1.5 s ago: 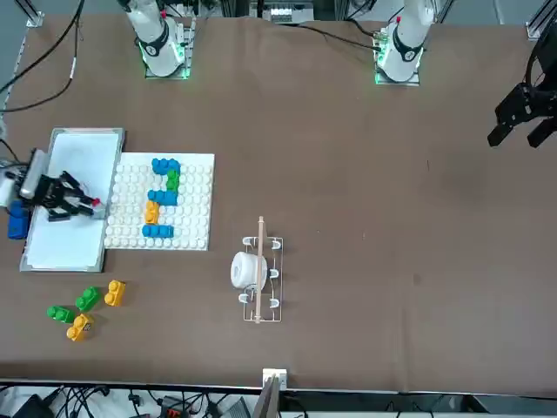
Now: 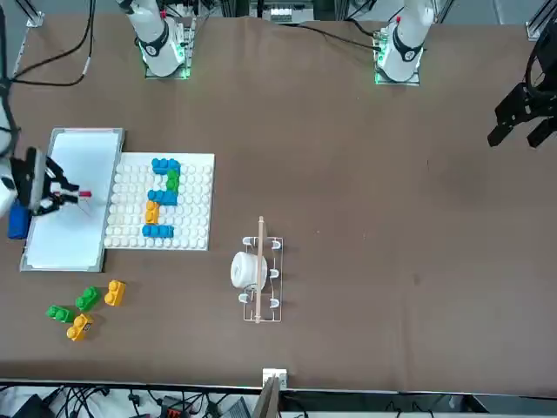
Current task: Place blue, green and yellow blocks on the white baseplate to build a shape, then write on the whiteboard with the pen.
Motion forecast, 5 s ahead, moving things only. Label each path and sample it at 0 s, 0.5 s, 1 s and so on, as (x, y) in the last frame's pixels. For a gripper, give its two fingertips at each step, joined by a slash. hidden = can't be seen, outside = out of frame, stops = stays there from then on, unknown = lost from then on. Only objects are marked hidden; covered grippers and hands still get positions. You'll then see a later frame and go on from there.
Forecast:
white pen with red cap: (72, 193) (81, 217) (85, 230) (91, 234) stops
left gripper: (78, 187)/(77, 200) (86, 211)/(85, 223) (90, 225)/(91, 236) (96, 228)/(97, 239) (97, 229)/(98, 241) (98, 231)/(99, 244) (95, 231)/(96, 252) (81, 221)/(80, 253) (64, 200)/(57, 236) (66, 179)/(47, 216) (70, 155)/(42, 179)

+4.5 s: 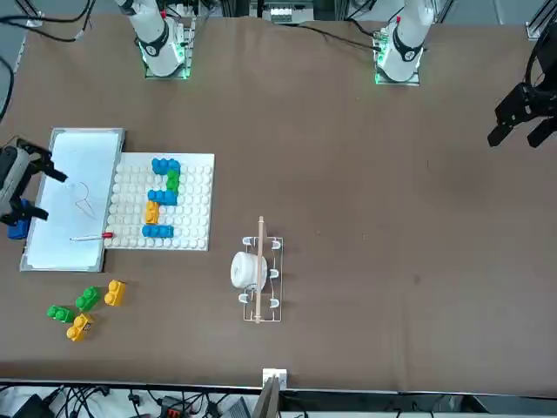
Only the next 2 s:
left gripper: (66, 179)/(47, 216) (70, 155)/(42, 179) (74, 133)/(38, 143) (75, 121)/(39, 121) (69, 125)/(32, 123)

